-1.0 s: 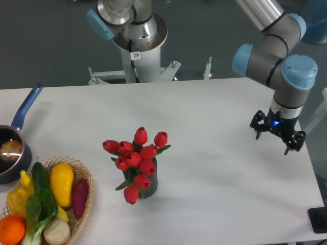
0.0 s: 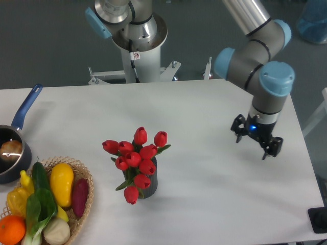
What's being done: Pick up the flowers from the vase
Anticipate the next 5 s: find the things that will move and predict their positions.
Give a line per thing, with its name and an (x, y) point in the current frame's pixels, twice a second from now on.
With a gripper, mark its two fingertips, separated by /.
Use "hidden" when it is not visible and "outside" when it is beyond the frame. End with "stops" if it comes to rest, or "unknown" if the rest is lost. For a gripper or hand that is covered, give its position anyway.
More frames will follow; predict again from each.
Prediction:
red tulip bouquet: (136, 162) (136, 162) (136, 162) (136, 162) (136, 162) (135, 162) (134, 160) (132, 156) (132, 142) (136, 122) (164, 105)
gripper: (265, 156)/(241, 140) (236, 158)/(212, 142) (221, 149)/(196, 134) (202, 148)/(177, 131) (177, 153)/(152, 132) (156, 164)/(134, 140) (143, 155)/(143, 155) (140, 150)/(140, 150) (139, 138)/(139, 138) (148, 117)/(148, 117) (154, 91)/(154, 91)

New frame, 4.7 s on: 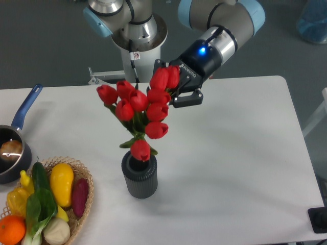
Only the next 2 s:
red tulip bouquet: (139, 115) (176, 100) (218, 108) (258, 134) (265, 153)
gripper: (150, 109)/(150, 109) (165, 86)/(165, 86) (234, 104)/(234, 104) (254, 126)/(254, 126) (256, 145)/(256, 145)

